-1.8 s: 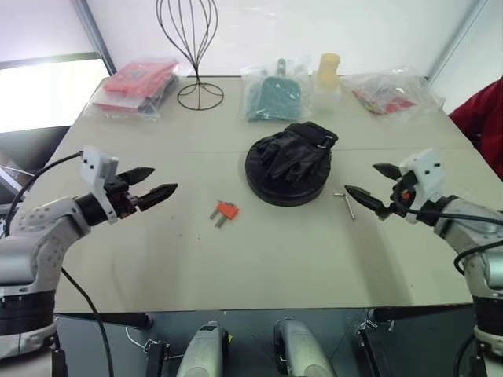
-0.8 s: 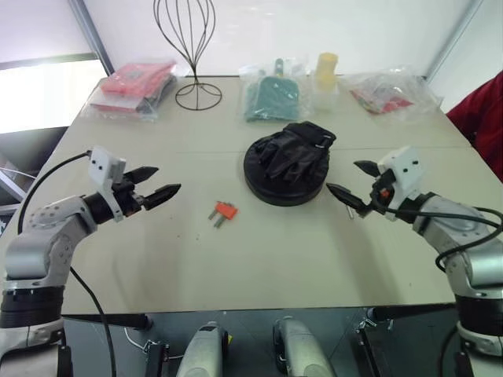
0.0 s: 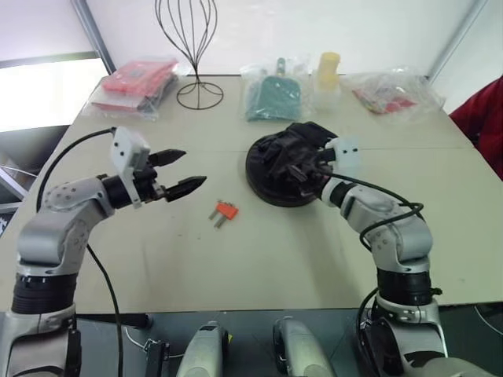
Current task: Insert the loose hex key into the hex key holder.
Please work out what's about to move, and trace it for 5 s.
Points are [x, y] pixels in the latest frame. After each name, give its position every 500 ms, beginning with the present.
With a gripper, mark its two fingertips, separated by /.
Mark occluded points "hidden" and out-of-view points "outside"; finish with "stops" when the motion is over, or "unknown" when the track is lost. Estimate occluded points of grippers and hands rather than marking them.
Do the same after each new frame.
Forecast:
black leather punching mitt: [288, 163] [285, 164] [282, 164] [312, 117] [387, 121] [430, 167] [429, 181] stops
left gripper: [207, 177]/[187, 152] [209, 176]/[187, 151] [210, 175]/[186, 150] [210, 175]/[187, 152] [233, 176]/[212, 148] [247, 178]/[228, 148] [235, 181]/[216, 154] [193, 204]/[177, 178] [187, 210]/[169, 184] [191, 208]/[172, 182] [194, 206]/[174, 180]
right gripper: [286, 167]/[313, 151] [287, 164]/[307, 151] [289, 162]/[301, 151] [325, 123]/[334, 115] [397, 127]/[405, 121] [437, 158]/[446, 151] [394, 143]/[426, 128] [274, 199]/[296, 174] [229, 221]/[245, 196] [220, 222]/[236, 197] [216, 220]/[229, 200]

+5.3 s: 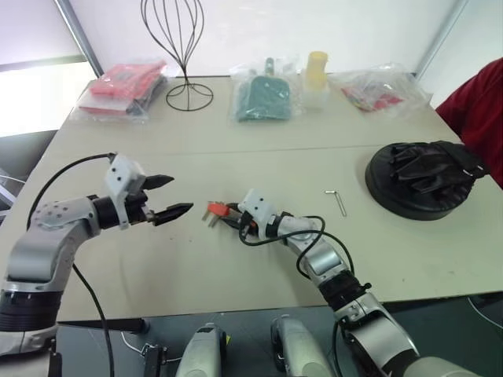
orange hex key holder: [217, 211] [240, 151] [246, 152] [247, 152] [249, 152] [246, 155] [243, 166] [246, 174] [245, 173] [249, 155] [258, 151]
silver hex key: [343, 201] [343, 201] [343, 201] [343, 201] [343, 201] [343, 201] [343, 201] [341, 201] [331, 185] [304, 91] [294, 95]
left gripper: [194, 204]/[174, 178] [221, 172]/[210, 150] [237, 154]/[228, 140] [247, 153]/[240, 143] [257, 152]/[251, 147] [253, 156]/[247, 151] [249, 168]/[244, 162] [253, 176]/[247, 170] [253, 175]/[246, 169] [256, 156]/[251, 151] [265, 152]/[260, 147]
right gripper: [219, 217]/[226, 205] [246, 159]/[250, 141] [253, 160]/[254, 142] [255, 159]/[256, 142] [256, 159]/[258, 141] [282, 170]/[294, 138] [327, 180]/[351, 163] [328, 200]/[345, 184] [324, 178]/[328, 175] [300, 77]/[303, 75] [291, 81]/[294, 79]

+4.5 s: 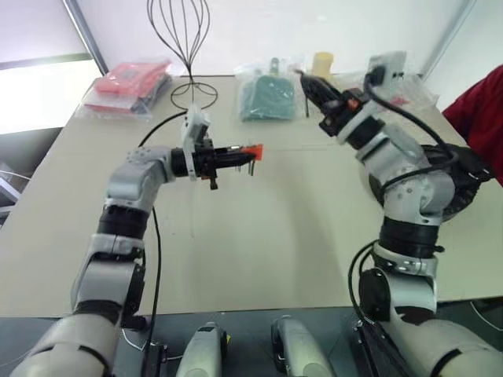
orange hex key holder: [249, 155] [258, 151] [267, 148] [270, 146] [272, 144] [274, 141] [272, 142] [270, 142] stops
silver hex key: [304, 91] [294, 95] [284, 99] [280, 101] [280, 103] [279, 105] [279, 106] [278, 107] [279, 107] [281, 110] [280, 117]
left gripper: [256, 156]/[251, 151] [265, 152]/[260, 147] [274, 148]/[268, 144] [277, 147]/[272, 141] [279, 144]/[274, 139] [281, 141]/[276, 137] [279, 142]/[274, 138] stops
right gripper: [300, 77]/[303, 75] [291, 81]/[294, 79] [281, 85]/[285, 83] [278, 87]/[281, 85] [277, 90]/[280, 87] [276, 92]/[280, 90] [276, 93]/[280, 91] [277, 93]/[280, 91] [278, 94]/[281, 92] [280, 96]/[283, 94] [279, 101]/[282, 99]

